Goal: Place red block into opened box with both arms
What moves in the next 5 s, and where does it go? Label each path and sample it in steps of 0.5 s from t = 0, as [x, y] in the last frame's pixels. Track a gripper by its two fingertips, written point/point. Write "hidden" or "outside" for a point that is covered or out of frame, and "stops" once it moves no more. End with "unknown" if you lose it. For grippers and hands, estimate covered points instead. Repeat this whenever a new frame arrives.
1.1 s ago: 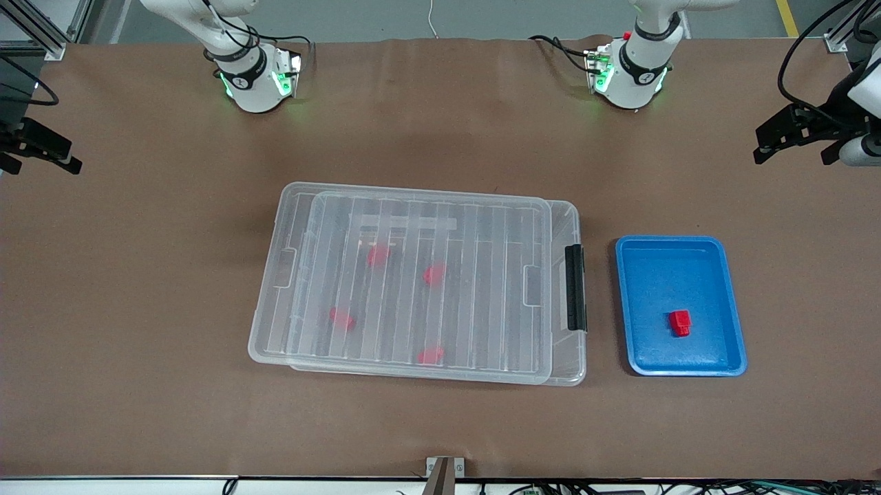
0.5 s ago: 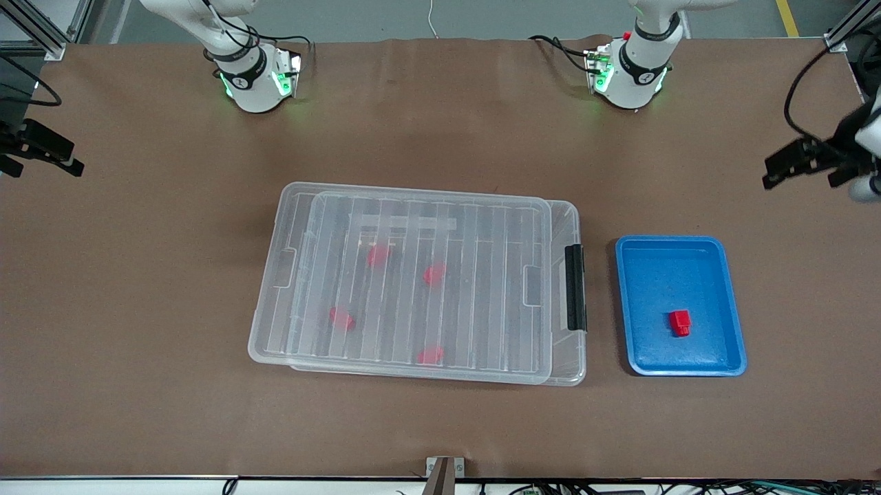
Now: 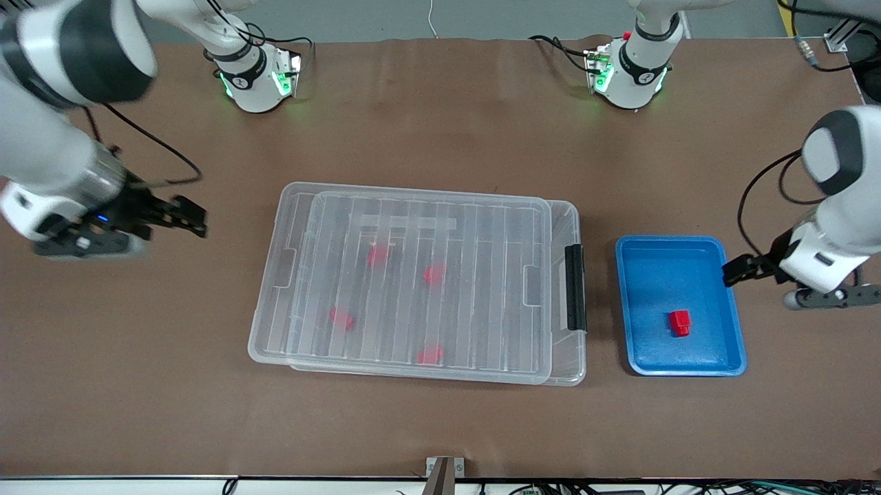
clear plastic lid: [409, 281] [409, 281] [408, 281] [382, 280] [335, 278] [324, 278] stops
red block: [680, 323] [680, 323] [680, 323] [682, 325] [678, 317] [670, 307] hidden hidden hidden [505, 296] [505, 296]
robot's left gripper: [727, 283]/[774, 280] [689, 316]/[728, 313] [672, 325]/[704, 323] [673, 326]/[690, 324] [681, 323]/[696, 323] [602, 287]/[619, 286] [522, 280]/[537, 278] [495, 294]/[509, 294] [492, 299]/[515, 300] [504, 303]/[548, 303] [615, 290]/[668, 281]
robot's right gripper: [154, 236]/[205, 233] [238, 274]/[282, 269] [245, 279]/[287, 274] [212, 280]/[254, 276] [151, 275]/[194, 274] [133, 282]/[179, 282] [43, 205]/[101, 208] [28, 176]/[84, 181] [30, 175]/[85, 180] [34, 176]/[88, 181] [116, 255]/[130, 252]

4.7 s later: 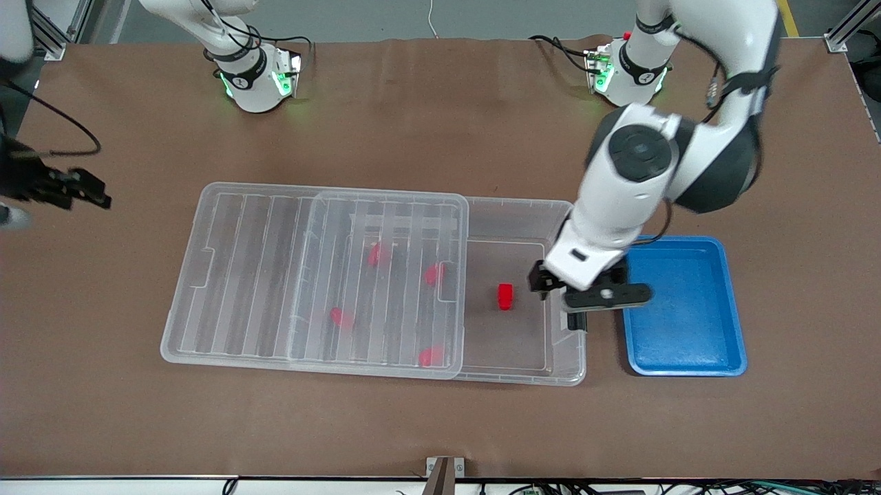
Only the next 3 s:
clear plastic lid: [324, 278] [324, 278] [342, 279] [378, 280] [410, 281] stops
robot's left gripper: [542, 295]/[590, 291] [661, 278]/[716, 267] [730, 237]/[792, 229] [764, 186]/[825, 182] [750, 164]/[810, 162] [737, 164]/[796, 163] [746, 169]/[805, 167]
robot's right gripper: [69, 203]/[107, 203] [143, 272]/[145, 272] [189, 281]/[190, 281] [234, 278]/[235, 278] [270, 278]/[270, 278] [217, 286]/[238, 282] [57, 203]/[109, 206]

